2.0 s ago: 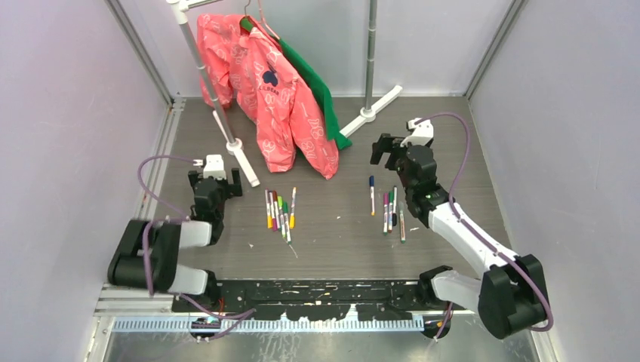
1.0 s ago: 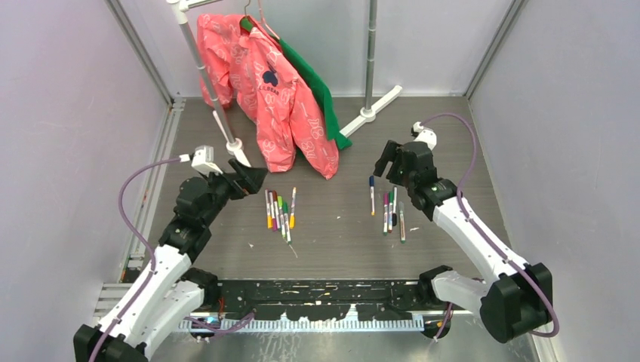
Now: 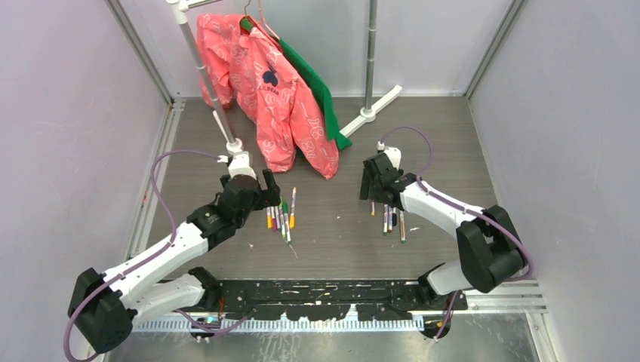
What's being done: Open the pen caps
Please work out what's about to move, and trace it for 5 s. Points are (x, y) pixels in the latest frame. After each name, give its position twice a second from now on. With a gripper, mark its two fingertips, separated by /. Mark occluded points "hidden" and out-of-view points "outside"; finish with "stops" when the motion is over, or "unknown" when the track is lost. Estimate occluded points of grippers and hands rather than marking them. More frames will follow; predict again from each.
white pen with orange end: (372, 197) (372, 197) (372, 197) (371, 197) (345, 213) (321, 220) (311, 217) (310, 215) (310, 218) (315, 216) (320, 218)
blue pen cap: hidden hidden hidden hidden (339, 195) (312, 201) (304, 198) hidden hidden hidden hidden
robot's left gripper: (251, 191)/(278, 188) (252, 192)/(279, 189) (253, 194)/(280, 190) (257, 196)/(284, 192) (277, 192)/(302, 187) (293, 196)/(315, 187) (301, 197)/(317, 187) (308, 195)/(314, 192) (308, 197)/(309, 197) (313, 195)/(315, 194) (318, 196)/(319, 195)
robot's right gripper: (367, 194)/(387, 196) (367, 198)/(381, 199) (366, 200)/(375, 201) (368, 201)/(371, 201) (344, 215)/(348, 215) (319, 228)/(322, 227) (310, 219)/(314, 218) (309, 218)/(312, 217) (309, 222)/(313, 221) (314, 221)/(317, 220) (319, 221)/(322, 220)

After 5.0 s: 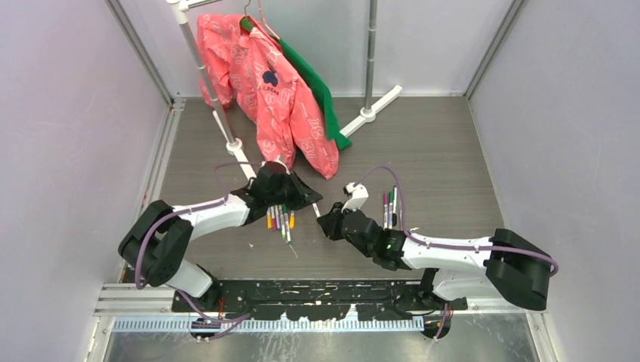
white pen with orange end: (320, 218) (321, 225) (338, 241) (360, 212) hidden hidden (354, 215) stops
robot's left gripper: (318, 196)/(319, 195) (316, 190)/(317, 189) (307, 163)/(308, 162) (318, 203)/(320, 203) (313, 205)/(317, 204) (309, 204)/(318, 204) (299, 202)/(317, 201) (291, 209)/(313, 203) (288, 210)/(311, 205) (282, 205)/(305, 202) (278, 208)/(303, 204)
robot's right gripper: (319, 221)/(322, 220) (318, 230)/(321, 229) (335, 250)/(338, 249) (358, 215)/(362, 215) (357, 217)/(361, 217) (354, 217)/(366, 217) (364, 206)/(379, 207) (376, 202)/(391, 205) (379, 208)/(392, 210) (379, 212)/(388, 215) (380, 216)/(384, 218)

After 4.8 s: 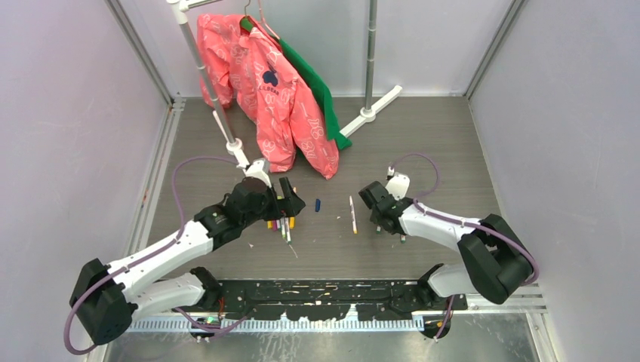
white pen with teal end: (382, 213) (372, 217) (340, 235) (316, 247) (305, 253) (301, 257) (299, 261) (298, 273) (314, 274) (353, 238) (366, 213)
magenta pen cap: hidden hidden (321, 224) (309, 229) hidden hidden (292, 244) hidden hidden hidden hidden
robot's left gripper: (280, 206)/(304, 203) (274, 211)/(299, 208) (276, 216)/(298, 209) (286, 235)/(307, 227) (294, 240)/(313, 235) (295, 235)/(306, 231) (296, 232)/(298, 232) (292, 234)/(295, 234) (282, 209)/(284, 208) (295, 215)/(298, 215) (304, 201)/(307, 201)
robot's right gripper: (380, 216)/(385, 218) (372, 219)/(374, 220) (343, 233)/(344, 232) (314, 254)/(316, 253) (306, 255)/(307, 254) (300, 259)/(302, 259) (299, 263)/(301, 262) (296, 269)/(297, 268) (313, 285)/(314, 284) (357, 241)/(359, 241) (379, 211)/(380, 211)

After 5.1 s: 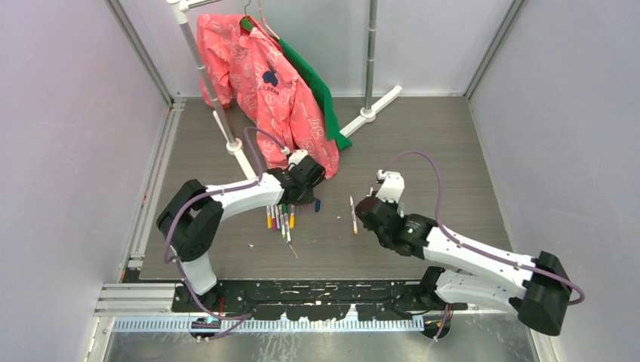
white pen with brown end: hidden hidden hidden hidden hidden (391, 214) (389, 212) (383, 208) (371, 216) (342, 227) (320, 231)
green pen cap: hidden (393, 197) (393, 197) (393, 197) hidden hidden hidden hidden hidden hidden (310, 215)
robot's left gripper: (305, 199)/(308, 199) (308, 202)/(310, 202) (308, 201)/(315, 200) (300, 204)/(311, 203) (301, 204)/(314, 203) (296, 207)/(310, 206) (295, 208)/(308, 206) (293, 209)/(307, 208) (292, 209)/(309, 207) (302, 212)/(319, 209) (308, 212)/(323, 207)
robot's right gripper: (371, 210)/(372, 211) (360, 214)/(361, 214) (356, 216)/(364, 216) (360, 208)/(372, 209) (380, 206)/(392, 208) (384, 207)/(395, 210) (383, 209)/(393, 212) (382, 209)/(385, 210) (370, 217)/(372, 218) (339, 225)/(341, 225) (317, 231)/(318, 231)

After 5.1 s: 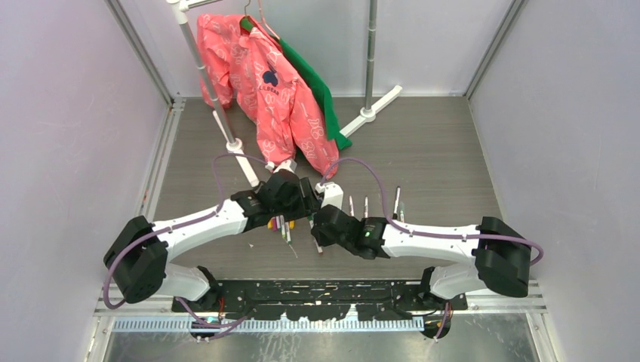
white pen with brown end: (314, 232) (314, 231) (315, 230) (315, 231) (314, 230) (312, 227) hidden hidden hidden hidden (361, 223)
green pen cap: (310, 215) (310, 214) (311, 213) (311, 214) (310, 213) (304, 198) (302, 176) hidden hidden hidden hidden
robot's left gripper: (308, 213)/(323, 208) (314, 212)/(316, 211) (316, 213)/(319, 212) (317, 213)/(319, 213) (313, 210)/(315, 209) (306, 207)/(308, 205) (306, 169)/(308, 167) (308, 193)/(310, 192) (306, 209)/(311, 208) (302, 213)/(311, 211) (301, 206)/(312, 203)
robot's right gripper: (314, 231)/(316, 230) (313, 229)/(315, 228) (313, 230)/(317, 229) (312, 230)/(317, 229) (313, 228)/(315, 228) (310, 226)/(312, 226) (341, 246)/(343, 245) (361, 224)/(363, 224) (366, 218)/(368, 219) (359, 218)/(367, 218) (369, 202)/(381, 204)

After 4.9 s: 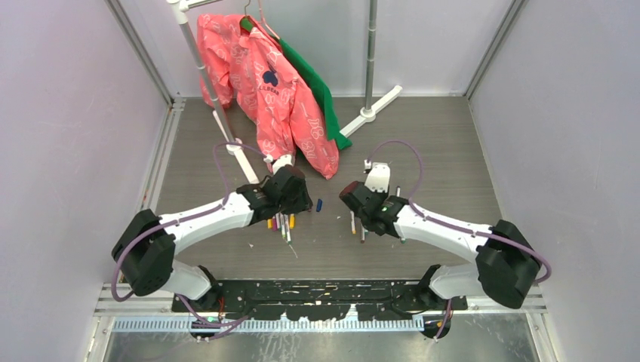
white pen with dark end: (397, 205) hidden (397, 205) (384, 204) (372, 203) (360, 202) (353, 204) (346, 205) (346, 210) (350, 205) (355, 196)
black pen cap: hidden (394, 219) (394, 219) (381, 218) (369, 218) (357, 217) (350, 220) (342, 222) hidden hidden hidden
robot's left gripper: (301, 205)/(311, 203) (302, 208)/(313, 206) (302, 206)/(313, 204) (301, 205)/(312, 203) (308, 213)/(320, 212) (337, 220)/(347, 221) (345, 224)/(355, 225) (348, 227)/(349, 227) (347, 233)/(348, 233) (350, 236)/(352, 236) (350, 256)/(351, 257)
robot's right gripper: (365, 205)/(377, 206) (387, 194)/(400, 197) (392, 193)/(404, 197) (394, 192)/(398, 193) (383, 189)/(384, 190) (361, 187)/(362, 187) (350, 191)/(351, 191) (348, 191)/(350, 192) (339, 197)/(344, 198) (344, 196)/(347, 197) (350, 172)/(352, 173)

